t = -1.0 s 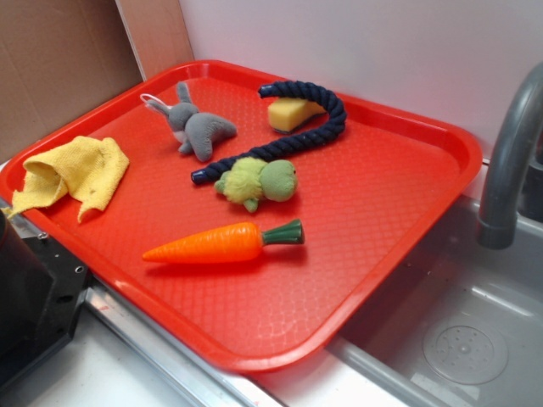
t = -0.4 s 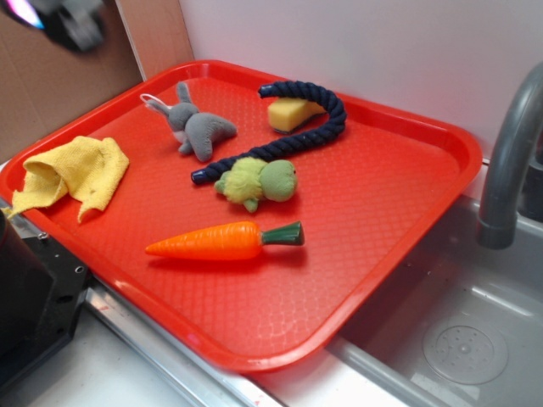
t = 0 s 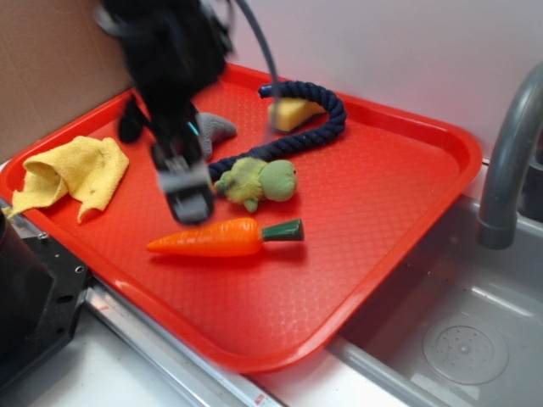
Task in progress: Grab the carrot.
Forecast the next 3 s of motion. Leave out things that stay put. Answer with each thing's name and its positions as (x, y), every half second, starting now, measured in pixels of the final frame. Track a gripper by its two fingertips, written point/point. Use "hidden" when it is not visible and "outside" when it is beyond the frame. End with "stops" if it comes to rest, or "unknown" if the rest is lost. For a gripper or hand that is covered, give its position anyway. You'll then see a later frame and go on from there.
orange toy carrot: (229, 237) (229, 234) (221, 205) (177, 128) (53, 7) (45, 11) (73, 25)
robot's right gripper: (182, 140)/(192, 192) (227, 206)/(226, 257) (228, 229)/(231, 263) (192, 127)/(207, 160) outside/(134, 0) outside (78, 29)/(124, 26)

